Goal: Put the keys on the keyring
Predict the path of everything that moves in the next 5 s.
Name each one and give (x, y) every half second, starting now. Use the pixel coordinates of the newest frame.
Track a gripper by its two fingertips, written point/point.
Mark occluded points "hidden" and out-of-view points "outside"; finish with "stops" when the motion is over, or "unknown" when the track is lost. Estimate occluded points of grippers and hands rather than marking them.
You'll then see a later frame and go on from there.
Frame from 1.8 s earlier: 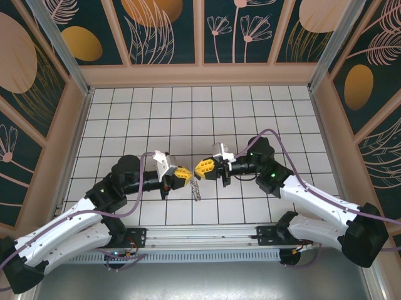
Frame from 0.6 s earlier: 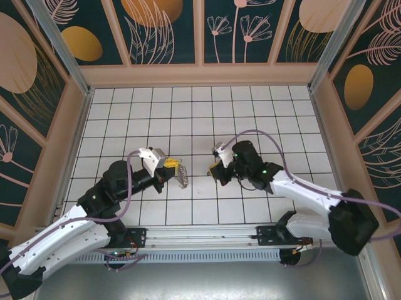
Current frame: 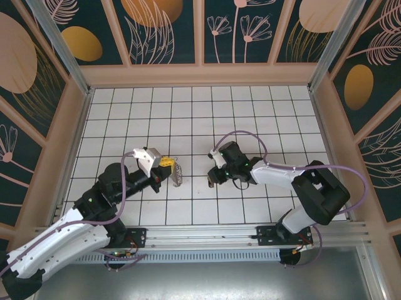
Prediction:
metal keyring holder with rings: (177, 172) (179, 173) (181, 173) (181, 173) (181, 173) (183, 175) (186, 180) (190, 186) (191, 187) stops
key with black tag: (211, 182) (211, 183) (210, 183) (210, 181) (209, 180) (207, 178) (203, 176) (199, 174) (197, 176) stops
robot's left gripper: (174, 161)/(174, 161) (175, 161)/(175, 161) (175, 161)/(175, 161) (175, 161)/(175, 161) (175, 161)/(175, 161) (175, 161)/(175, 161) (186, 171)/(186, 171) (190, 176)/(190, 176) stops
robot's right gripper: (210, 175)/(214, 173) (207, 171)/(213, 167) (209, 178)/(214, 174) (209, 176)/(212, 173) (210, 174)/(210, 174) (204, 168)/(204, 168) (201, 171)/(201, 171) (198, 170)/(198, 170) (197, 173)/(197, 173) stops

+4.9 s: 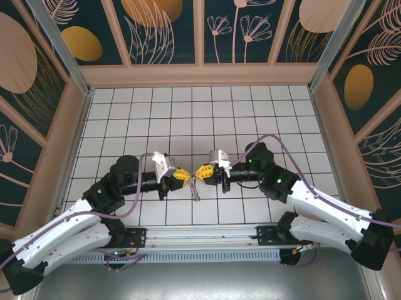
metal keyring holder with rings: (194, 187) (193, 187) (192, 187) (192, 189) (194, 193) (194, 191) (195, 194) stops

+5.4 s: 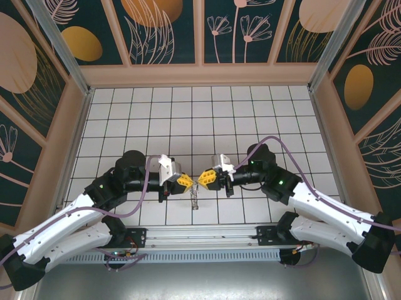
metal keyring holder with rings: (194, 194) (194, 194) (194, 195) (194, 196) (193, 195) (193, 194) (194, 194) (193, 195) (194, 195) (195, 190) (193, 185)
robot's left gripper: (193, 183)/(193, 183) (193, 183)/(193, 183) (193, 185)/(193, 185) (193, 185)/(193, 185) (193, 183)/(193, 183) (193, 182)/(193, 182) (193, 183)/(193, 183) (193, 183)/(193, 183) (193, 183)/(193, 183) (193, 181)/(193, 181) (192, 170)/(193, 173)
robot's right gripper: (199, 182)/(199, 181) (199, 183)/(199, 182) (199, 186)/(199, 186) (198, 189)/(198, 188) (198, 194)/(198, 190) (203, 191)/(203, 185) (201, 184)/(202, 178) (198, 187)/(199, 181) (197, 185)/(197, 180) (197, 180)/(197, 180) (196, 174)/(196, 174)

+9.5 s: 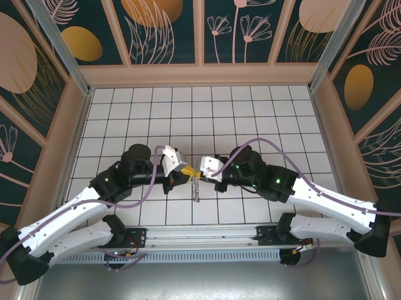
robot's left gripper: (195, 173)/(195, 173) (194, 170)/(194, 170) (193, 170)/(193, 170) (193, 170)/(193, 170) (192, 170)/(192, 170) (193, 172)/(193, 172) (193, 172)/(193, 172) (193, 173)/(193, 173) (192, 165)/(194, 172) (193, 163)/(195, 169) (195, 169)/(196, 173)

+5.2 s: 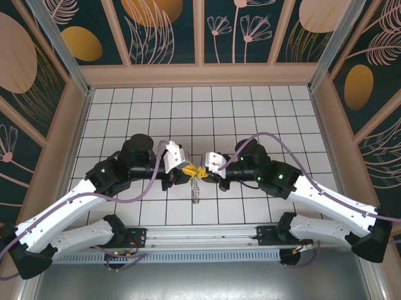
robot's left gripper: (196, 170)/(196, 173) (195, 173)/(196, 175) (194, 174)/(194, 174) (195, 172)/(195, 172) (196, 171)/(196, 171) (195, 173)/(195, 173) (196, 173)/(196, 173) (196, 172)/(196, 172) (196, 173)/(196, 173) (195, 170)/(196, 173) (193, 157)/(195, 165)
robot's right gripper: (198, 173)/(198, 173) (198, 174)/(198, 174) (197, 175)/(197, 175) (198, 174)/(198, 173) (198, 178)/(198, 172) (195, 176)/(195, 176) (200, 182)/(202, 171) (199, 177)/(200, 167) (196, 176)/(196, 172) (197, 174)/(197, 174) (197, 168)/(197, 168)

